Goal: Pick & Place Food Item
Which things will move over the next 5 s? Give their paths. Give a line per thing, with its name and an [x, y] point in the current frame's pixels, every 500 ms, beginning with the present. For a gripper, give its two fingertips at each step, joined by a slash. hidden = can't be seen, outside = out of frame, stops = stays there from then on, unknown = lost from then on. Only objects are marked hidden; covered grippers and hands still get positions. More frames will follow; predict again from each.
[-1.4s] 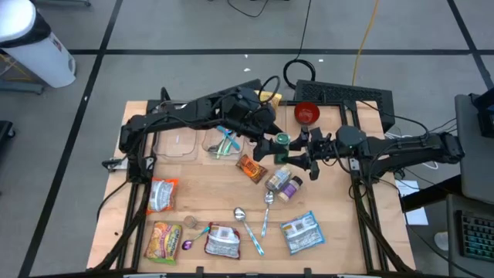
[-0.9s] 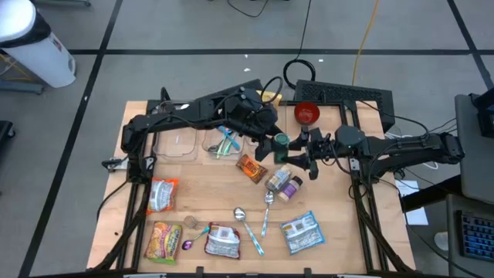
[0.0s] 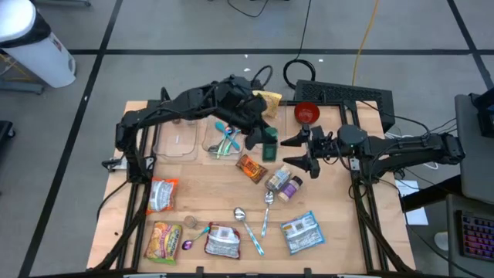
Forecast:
green spice bottle: [269, 144] [236, 138] [202, 132] [169, 125] [173, 134] [170, 132] hidden hidden hidden hidden hidden
robot's left gripper: [273, 132]/[275, 139] [210, 112]/[216, 121] [163, 99]/[172, 104] [170, 119]/[180, 122] [170, 127]/[180, 126] [163, 127]/[173, 125] [166, 125]/[176, 124] [167, 119]/[177, 119] stops
robot's right gripper: [283, 159]/[281, 144] [290, 145]/[288, 133] [290, 141]/[289, 129] [290, 138]/[290, 127] [289, 136]/[290, 125] [289, 133]/[291, 123] [287, 134]/[288, 123] [286, 128]/[289, 119] [287, 125]/[290, 117] stops

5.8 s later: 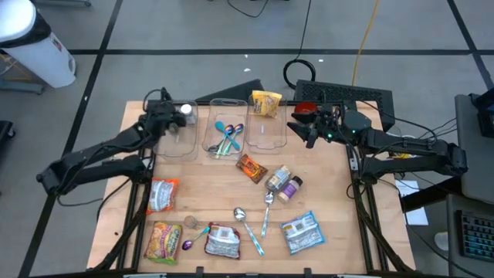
robot's left gripper: [163, 110]/[180, 110] [195, 115]/[199, 116] [170, 77]/[155, 82] [220, 115]/[217, 122] [243, 164]/[245, 174] [236, 185]/[238, 197] [203, 192]/[204, 206] [177, 175]/[179, 190] [158, 170]/[159, 184] [167, 177]/[166, 190] [170, 177]/[171, 189]
robot's right gripper: [287, 123]/[291, 115] [287, 125]/[290, 116] [287, 134]/[287, 125] [286, 145]/[285, 135] [287, 167]/[286, 155] [274, 180]/[275, 168] [263, 179]/[264, 169] [258, 176]/[258, 166] stops

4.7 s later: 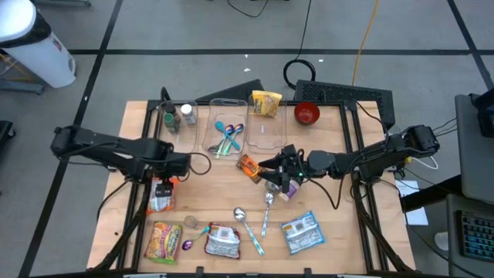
robot's left gripper: [168, 176]/[167, 189] [171, 176]/[172, 188] [175, 177]/[177, 189] [174, 178]/[177, 189] [173, 177]/[176, 189] [170, 176]/[173, 183] [172, 171]/[176, 176] [163, 177]/[169, 180] [162, 182]/[168, 184] [172, 186]/[178, 186] [168, 183]/[175, 183]

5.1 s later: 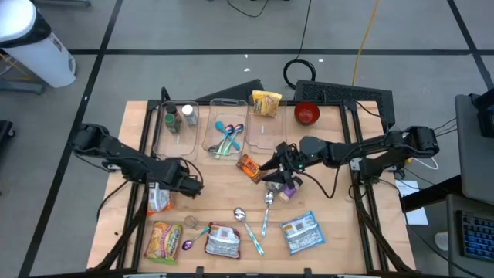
orange ramen packet: [161, 195] [161, 195] [161, 195] [177, 191] [201, 185] [243, 176] [252, 172] [256, 169] [255, 169] [256, 163] [257, 156]
robot's left gripper: [167, 183]/[174, 184] [166, 184]/[172, 184] [167, 184]/[170, 184] [180, 183]/[180, 183] [208, 173]/[208, 173] [248, 171]/[248, 171] [259, 166]/[259, 166] [262, 162]/[262, 162] [263, 161]/[263, 161] [262, 160]/[262, 161] [263, 146]/[264, 148]
robot's right gripper: [261, 178]/[260, 169] [262, 177]/[260, 168] [262, 178]/[261, 169] [262, 173]/[260, 164] [263, 156]/[258, 149] [271, 157]/[264, 145] [275, 162]/[266, 150] [270, 167]/[262, 155] [268, 164]/[265, 159] [267, 161]/[267, 161] [266, 156]/[266, 156]

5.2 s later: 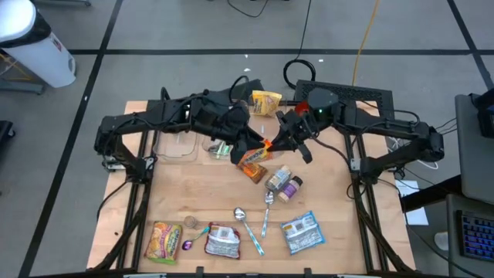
orange ramen packet: [257, 154] [265, 145] [273, 143] [271, 131] [268, 115] [266, 107] [266, 107] [267, 110] [266, 111] stops
robot's left gripper: [263, 138]/[265, 145] [253, 121]/[256, 129] [218, 110]/[222, 118] [206, 112]/[210, 122] [206, 121]/[207, 133] [208, 125]/[207, 138] [215, 126]/[214, 139] [221, 128]/[220, 141] stops
robot's right gripper: [267, 150]/[267, 150] [275, 140]/[275, 140] [281, 140]/[281, 140] [270, 127]/[270, 127] [262, 102]/[262, 102] [264, 103]/[264, 103] [263, 103]/[263, 103] [265, 107]/[265, 107] [262, 106]/[262, 106] [261, 104]/[262, 104] [260, 105]/[261, 101]

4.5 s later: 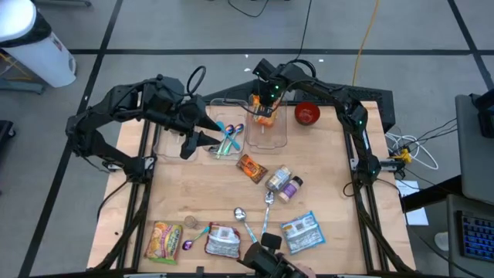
robot's left gripper: [221, 129]/[220, 142] [221, 129]/[220, 142] [212, 136]/[212, 148] [195, 163]/[194, 176] [199, 184]/[199, 197] [232, 202]/[233, 212] [253, 218]/[255, 226] [250, 234]/[254, 242] [241, 241]/[246, 248] [235, 237]/[241, 245] [225, 222]/[230, 231]
robot's right gripper: [261, 104]/[262, 104] [260, 105]/[261, 101] [257, 90]/[259, 85] [252, 111]/[253, 106] [249, 156]/[248, 151] [262, 189]/[257, 185] [280, 233]/[273, 227] [279, 229]/[276, 222] [285, 230]/[282, 223] stops

